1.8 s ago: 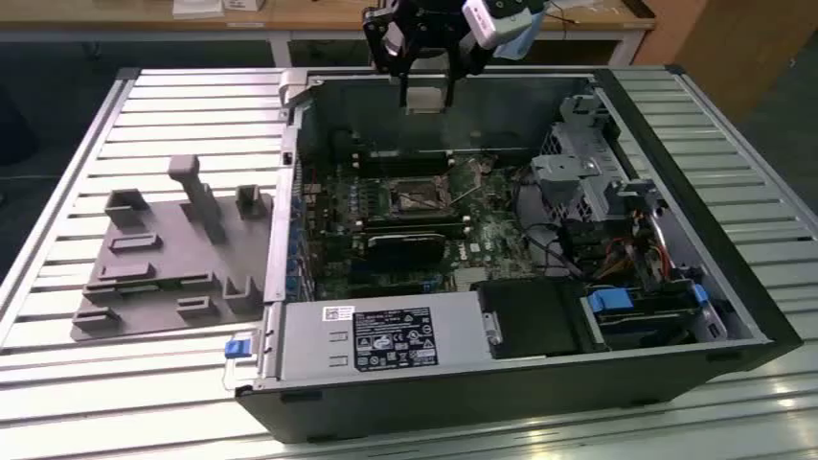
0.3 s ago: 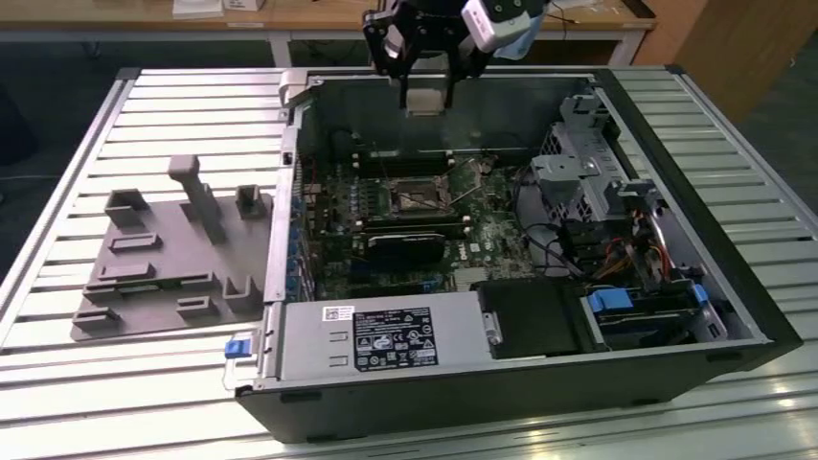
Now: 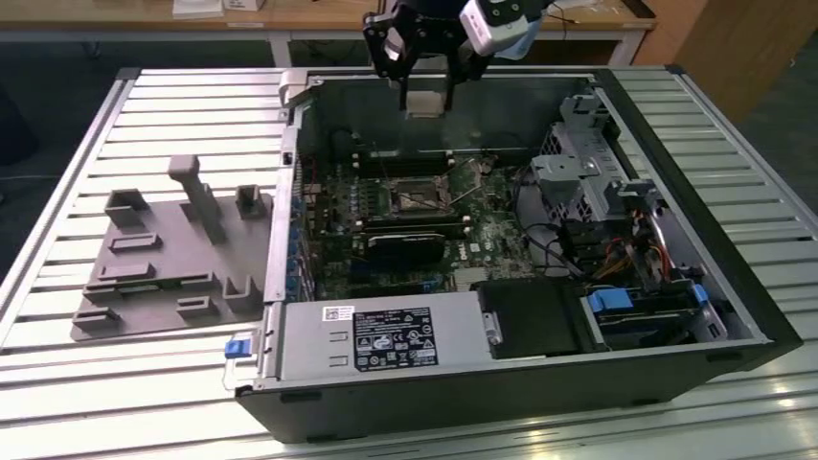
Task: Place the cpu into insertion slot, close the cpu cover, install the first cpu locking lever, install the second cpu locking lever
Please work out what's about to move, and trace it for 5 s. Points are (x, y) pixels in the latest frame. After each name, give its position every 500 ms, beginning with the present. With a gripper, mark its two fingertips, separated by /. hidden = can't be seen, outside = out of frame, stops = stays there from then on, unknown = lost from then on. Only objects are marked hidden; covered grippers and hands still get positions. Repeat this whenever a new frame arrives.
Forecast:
silver CPU chip: (424, 103) (425, 107) (425, 112) (426, 115) (426, 118) (426, 120) (426, 121) (426, 123) stops
gripper: (442, 118)/(406, 118) (443, 123)/(407, 121) (444, 128)/(408, 123) (444, 132)/(409, 126) (445, 136)/(411, 127) (445, 138)/(412, 128) (446, 139)/(413, 128) (446, 141)/(415, 128) (446, 144)/(416, 129) stops

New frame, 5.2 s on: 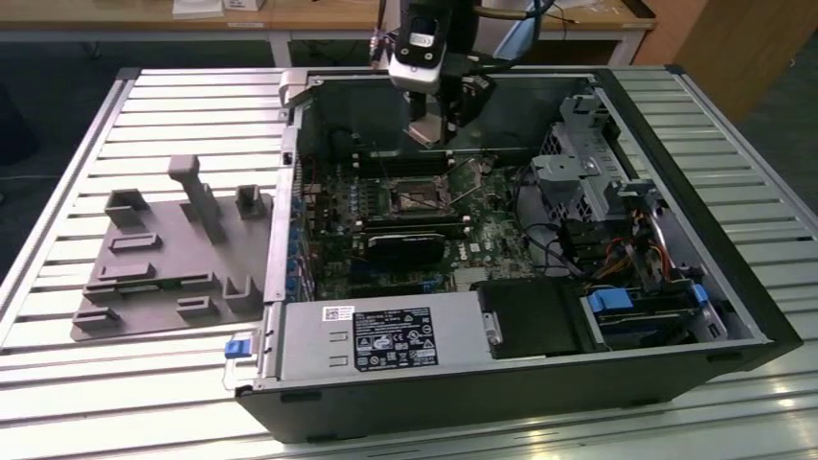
silver CPU chip: (427, 130) (427, 132) (427, 134) (427, 136) (428, 139) (428, 141) (428, 144) (429, 148) (429, 152) (429, 157) (428, 162)
gripper: (446, 150)/(420, 132) (445, 153)/(422, 134) (445, 156)/(424, 135) (444, 158)/(426, 136) (443, 160)/(428, 137) (442, 164)/(429, 140) (441, 168)/(431, 144) (439, 172)/(433, 148) (438, 176)/(434, 152) (437, 181)/(434, 157) (435, 186)/(432, 162)

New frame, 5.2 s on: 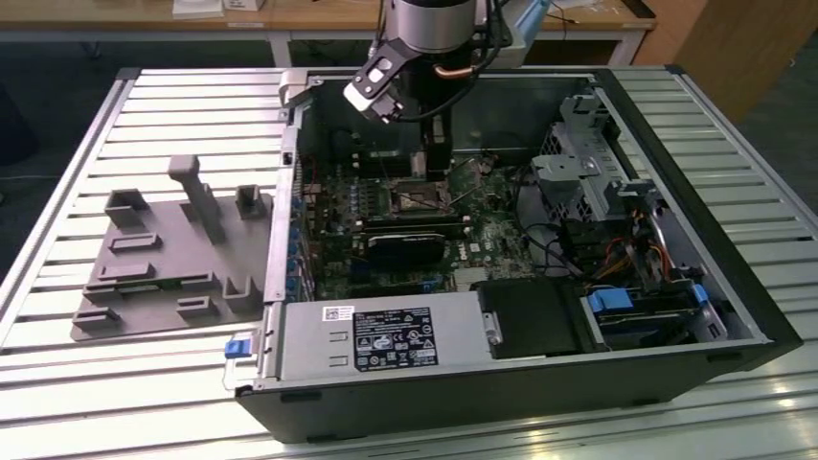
silver CPU chip: (428, 164) (428, 165) (428, 167) (427, 169) (426, 172) (425, 175) (425, 178) (425, 180) (424, 183) stops
gripper: (435, 188)/(432, 163) (435, 190)/(431, 166) (435, 192)/(429, 168) (433, 194)/(427, 170) (432, 196)/(426, 173) (431, 198)/(425, 175) (429, 201)/(424, 178) (428, 204)/(424, 181) stops

